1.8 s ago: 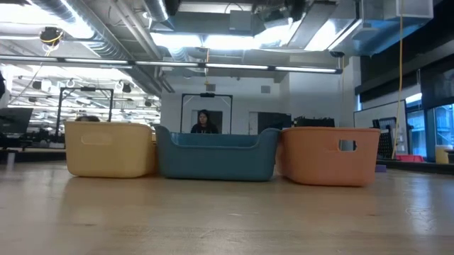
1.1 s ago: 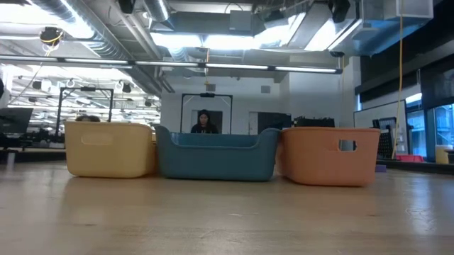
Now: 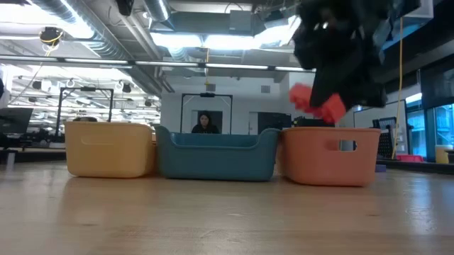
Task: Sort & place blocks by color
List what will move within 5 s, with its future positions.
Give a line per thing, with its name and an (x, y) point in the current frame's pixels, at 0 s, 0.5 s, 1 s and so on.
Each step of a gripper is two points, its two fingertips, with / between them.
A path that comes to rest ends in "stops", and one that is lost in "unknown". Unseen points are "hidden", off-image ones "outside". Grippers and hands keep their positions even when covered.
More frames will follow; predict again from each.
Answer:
red block: (317, 103) (323, 137) (323, 142) hidden hidden hidden hidden hidden hidden hidden hidden
robot's left gripper: outside outside outside outside outside outside outside outside outside outside (143, 54)/(153, 46)
robot's right gripper: (315, 109)/(324, 121) (319, 144)/(331, 153) (317, 149)/(330, 157) (315, 147)/(332, 159) (319, 105)/(329, 119) (311, 37)/(315, 54) (320, 23)/(322, 40) (326, 25)/(327, 38) outside outside outside

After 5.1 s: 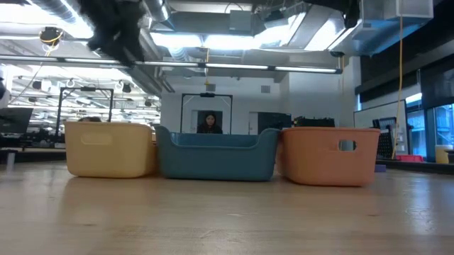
teal block: hidden hidden hidden hidden hidden (144, 84) hidden hidden (159, 17) (151, 65) (142, 114)
robot's left gripper: (131, 70)/(143, 65) (103, 113)/(119, 115) (103, 131)/(119, 134) (104, 144)/(119, 146) (107, 146)/(116, 147) (132, 101)/(138, 99) outside outside (150, 28)/(148, 18) (137, 109)/(131, 108) (140, 133)/(135, 135)

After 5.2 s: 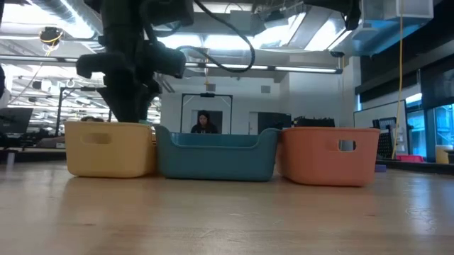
robot's left gripper: (142, 137)/(137, 138) (144, 138)/(137, 139) (141, 134)/(134, 133) (184, 20)/(185, 8) outside outside outside outside outside outside outside

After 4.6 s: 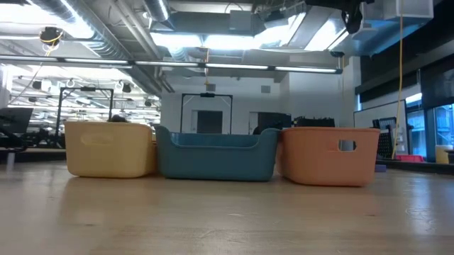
teal block: hidden hidden hidden hidden hidden (13, 35) hidden hidden hidden (108, 85) (117, 103)
robot's left gripper: outside outside outside outside outside outside (186, 4)/outside outside outside (112, 101)/(109, 93) (111, 158)/(108, 156)
robot's right gripper: outside outside outside (306, 1)/(306, 1) (306, 1)/(306, 1) (306, 1)/(306, 1) outside outside outside outside outside

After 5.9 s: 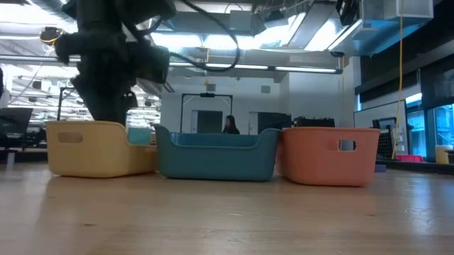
teal block: hidden hidden hidden hidden hidden hidden hidden hidden hidden (348, 149) (335, 126)
robot's left gripper: (121, 145)/(117, 140) (179, 30)/(178, 17) outside outside outside outside outside outside stops
robot's right gripper: outside outside outside outside outside outside (307, 58)/(319, 69) (337, 122)/(356, 122) (338, 149)/(358, 148) (336, 160)/(355, 160) (342, 160)/(352, 159)

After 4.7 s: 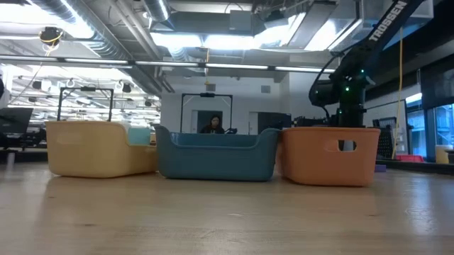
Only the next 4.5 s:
teal block: (348, 149) (327, 110) (307, 65) hidden hidden hidden hidden hidden hidden hidden
robot's right gripper: (336, 160)/(352, 160) (334, 145)/(343, 146) (297, 32)/(299, 42) outside outside outside outside outside outside outside

